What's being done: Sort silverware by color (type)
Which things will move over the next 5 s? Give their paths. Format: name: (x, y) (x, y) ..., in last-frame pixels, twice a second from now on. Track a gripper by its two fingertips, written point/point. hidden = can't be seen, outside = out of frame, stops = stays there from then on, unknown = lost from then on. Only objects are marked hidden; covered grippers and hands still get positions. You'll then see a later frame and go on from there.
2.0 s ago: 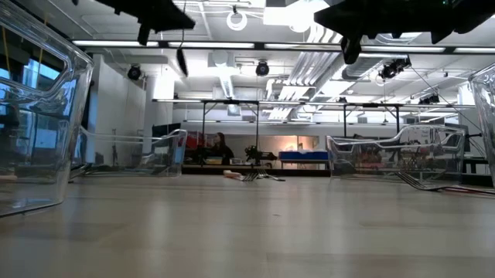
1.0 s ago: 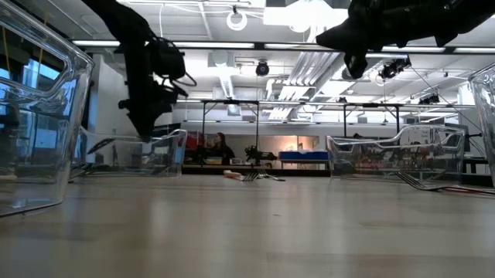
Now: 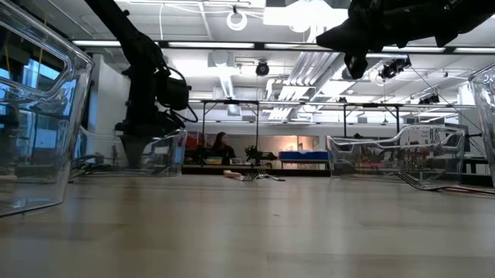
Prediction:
robot's left gripper: (133, 167)/(133, 167) (132, 167)/(134, 167) (132, 167)/(135, 168) (131, 166)/(135, 168) (154, 124)/(159, 124) (167, 59)/(173, 56) (184, 42)/(188, 34) outside (203, 2)/outside (203, 1)/outside (203, 3)/(203, 3)

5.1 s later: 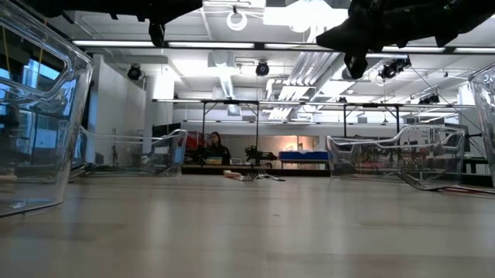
silver fork: (449, 187) (449, 187) (449, 187) (449, 187) (449, 187) (449, 187) (449, 187) (449, 187) (449, 187) (445, 185) (436, 181)
robot's left gripper: (203, 3)/(203, 3) (203, 4)/(203, 4) (203, 4)/(203, 4) (203, 4)/(203, 4) (203, 8)/(203, 8) (203, 13)/(203, 13) stops
robot's right gripper: (316, 42)/(316, 42) (315, 44)/(315, 45) (315, 45)/(315, 60) (316, 46)/(316, 62) (368, 89)/(375, 99) (449, 157)/(462, 161) (455, 182)/(470, 185) (451, 189)/(467, 193) (460, 197)/(470, 198) (464, 198)/(465, 198) (415, 182)/(415, 182)

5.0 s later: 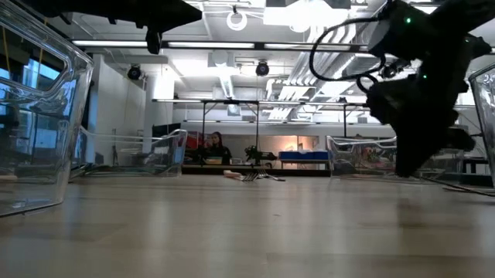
silver fork: (435, 181) (320, 121) (260, 47) (254, 29) (258, 25) (268, 12) hidden hidden hidden hidden hidden
robot's left gripper: (202, 16)/(202, 16) (202, 19)/(202, 19) outside outside outside outside (204, 2)/(204, 2) (204, 4)/(204, 4) stops
robot's right gripper: (405, 178)/(405, 178) (291, 112)/(291, 112) (255, 33)/(255, 33) (248, 12)/(248, 12) (248, 12)/(248, 12) outside outside outside outside outside outside

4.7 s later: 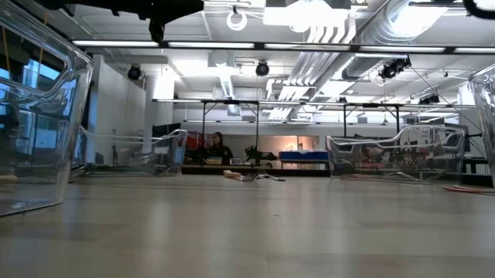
robot's left gripper: (204, 6)/(204, 6) (204, 6)/(204, 6) (204, 8)/(204, 8) (204, 7)/(204, 7) (204, 6)/(204, 6) (205, 2)/(205, 2) outside outside outside outside outside
robot's right gripper: outside outside outside outside (399, 2)/(397, 27) (282, 21)/(282, 42) outside/(259, 13) outside/(259, 10) outside stops

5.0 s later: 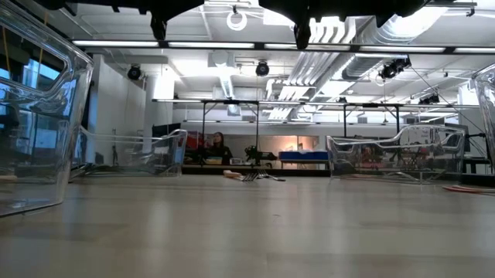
silver fork: (32, 181) (32, 181) (32, 181) (32, 181) (32, 181) (32, 181) (32, 181) (32, 181) (82, 149) (131, 117) (180, 85)
robot's left gripper: outside (205, 9)/outside (187, 45)/(192, 30) (77, 110)/(88, 106) (17, 166)/(30, 167) (26, 172)/(40, 173) (30, 172)/(44, 173) (26, 184)/(40, 188) (37, 187)/(41, 187) (68, 175)/(68, 175) (201, 74)/(201, 74)
robot's right gripper: (260, 2)/(260, 2) (260, 3)/(260, 3) (261, 7)/(261, 7) (262, 15)/(262, 15) (263, 16)/(263, 16) (263, 17)/(263, 17) (263, 17)/(263, 17) (263, 19)/(263, 19) (263, 20)/(263, 20) (264, 22)/(264, 22) (272, 9)/(272, 9)

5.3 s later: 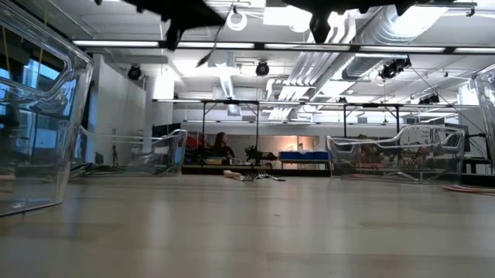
silver fork: (217, 35) (230, 19) (241, 10) (246, 6) (250, 8) (259, 17) (260, 18) (263, 15) (279, 10) (323, 14) (328, 9)
robot's left gripper: (224, 25)/(224, 25) outside outside outside outside outside outside (259, 5)/outside (239, 23)/(239, 4) (217, 12)/outside (194, 24)/(194, 23)
robot's right gripper: outside outside outside (274, 7)/(274, 9) outside/(255, 23) (253, 6)/(253, 23) (253, 14)/(253, 15) (253, 15)/(253, 15) (270, 27)/(270, 27) (323, 31)/(323, 31) (322, 19)/(322, 19)

